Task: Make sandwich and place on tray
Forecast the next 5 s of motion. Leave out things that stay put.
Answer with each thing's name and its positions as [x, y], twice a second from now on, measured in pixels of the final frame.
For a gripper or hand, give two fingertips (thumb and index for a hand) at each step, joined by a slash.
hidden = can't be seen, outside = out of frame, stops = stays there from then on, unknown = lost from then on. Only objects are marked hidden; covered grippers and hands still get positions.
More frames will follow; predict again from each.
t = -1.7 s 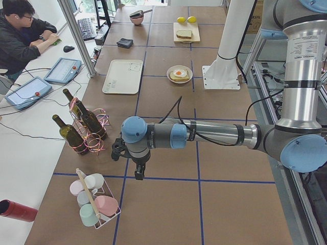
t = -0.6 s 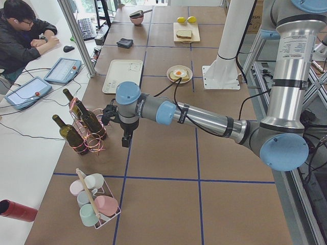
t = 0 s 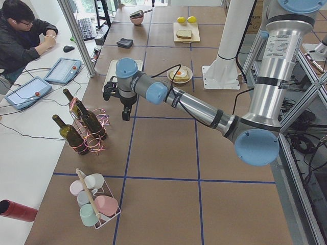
robot's left gripper: [129, 112]/[132, 98] [142, 93]/[142, 80] [150, 85]/[150, 73] [156, 83]/[154, 71] [159, 81]/[158, 69] stops
robot's right gripper: [154, 10]/[154, 6] [158, 15]/[159, 11] [168, 19]/[169, 16] [178, 23]/[178, 20] [182, 28]/[182, 24] [185, 31]/[185, 28] [186, 32]/[186, 30] [187, 32]/[187, 30] [187, 32]/[187, 32] [186, 32]/[186, 32] [184, 30]/[184, 30]

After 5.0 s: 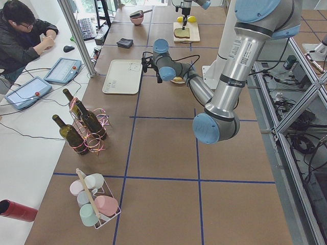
plain bread slice: [182, 33] [180, 42] [178, 50] [175, 58] [177, 64] [179, 70] stops
robot's left gripper: [159, 82]/[157, 70] [159, 83]/[157, 71] [159, 83]/[157, 72] [159, 84]/[157, 72] [159, 85]/[157, 73] [159, 85]/[157, 73] [159, 85]/[157, 73] [161, 85]/[159, 74] [171, 84]/[169, 75] [179, 85]/[178, 78] [182, 86]/[181, 82]
robot's right gripper: [184, 30]/[184, 30] [178, 29]/[178, 29] [171, 36]/[171, 36] [176, 56]/[176, 56] [179, 66]/[179, 66] [180, 67]/[180, 66] [180, 67]/[180, 67] [178, 65]/[178, 63] [170, 55]/[171, 51] [165, 48]/[166, 43] [164, 46]/[165, 41]

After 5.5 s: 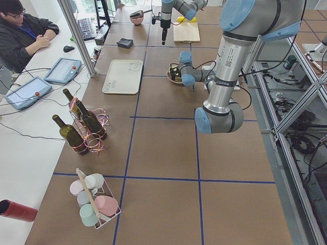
plain bread slice: [179, 71] [178, 69] [177, 66] [172, 62] [150, 64] [136, 66] [124, 69] [120, 71] stops
round white plate: [179, 75] [179, 72] [177, 69] [172, 66] [151, 67] [138, 69] [126, 72] [122, 75] stops
bread slice with fried egg: [179, 75] [179, 72] [177, 70] [172, 66] [151, 67] [137, 69] [126, 72] [121, 74] stops
hand on the left: [43, 36]/[49, 38] [40, 34]/[44, 37] [37, 33]/[39, 37] [39, 36]/[41, 39] stops
hand on the right: [44, 36]/[45, 40] [40, 40]/[40, 45] [36, 44]/[35, 49] stops
robot's left gripper: [185, 85]/[184, 82] [184, 82]/[184, 82] [182, 77]/[182, 76] [173, 71]/[173, 71] [160, 71]/[160, 70] [144, 75]/[143, 75] [135, 76]/[135, 76] [135, 77]/[134, 76] [137, 78]/[133, 74] [142, 79]/[137, 74] [152, 85]/[147, 73]
robot's right gripper: [164, 45]/[165, 40] [163, 43]/[164, 38] [164, 37]/[164, 31] [164, 28]/[162, 22] [165, 17]/[163, 11] [165, 10]/[163, 5] [165, 9]/[163, 4] [164, 9]/[163, 4] [164, 9]/[162, 4] [164, 8]/[163, 4] [165, 5]/[163, 1]

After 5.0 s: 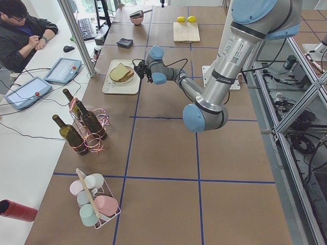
robot's left gripper: [152, 84]/[147, 73] [141, 94]/[140, 81] [131, 112]/[134, 100] [134, 148]/[139, 133] [146, 167]/[150, 150] [147, 174]/[150, 156] stops

